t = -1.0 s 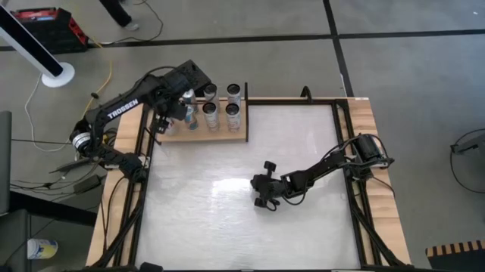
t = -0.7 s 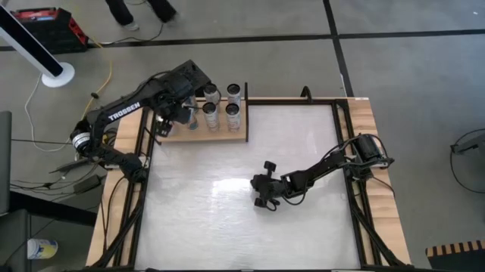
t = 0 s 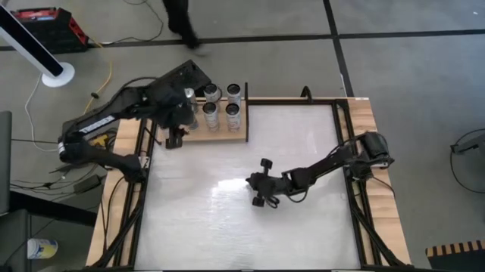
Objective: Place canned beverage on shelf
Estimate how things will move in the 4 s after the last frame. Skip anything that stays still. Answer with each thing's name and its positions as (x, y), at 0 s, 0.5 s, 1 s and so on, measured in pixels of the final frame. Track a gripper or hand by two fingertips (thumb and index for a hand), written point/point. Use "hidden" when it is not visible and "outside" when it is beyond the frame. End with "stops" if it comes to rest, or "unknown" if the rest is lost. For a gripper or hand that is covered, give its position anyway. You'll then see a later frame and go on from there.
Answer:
hand on the left: outside outside outside outside (405, 13)/(412, 28) (436, 30)/(446, 51) outside outside outside
robot's left gripper: (189, 125)/(189, 133) (200, 153)/(200, 153) (188, 160)/(188, 160) (188, 162)/(188, 162) (190, 167)/(190, 167) stops
robot's right gripper: (247, 181)/(247, 180) (269, 174)/(269, 173) (291, 158)/(291, 157) (301, 160)/(301, 159) (303, 168)/(303, 167) stops

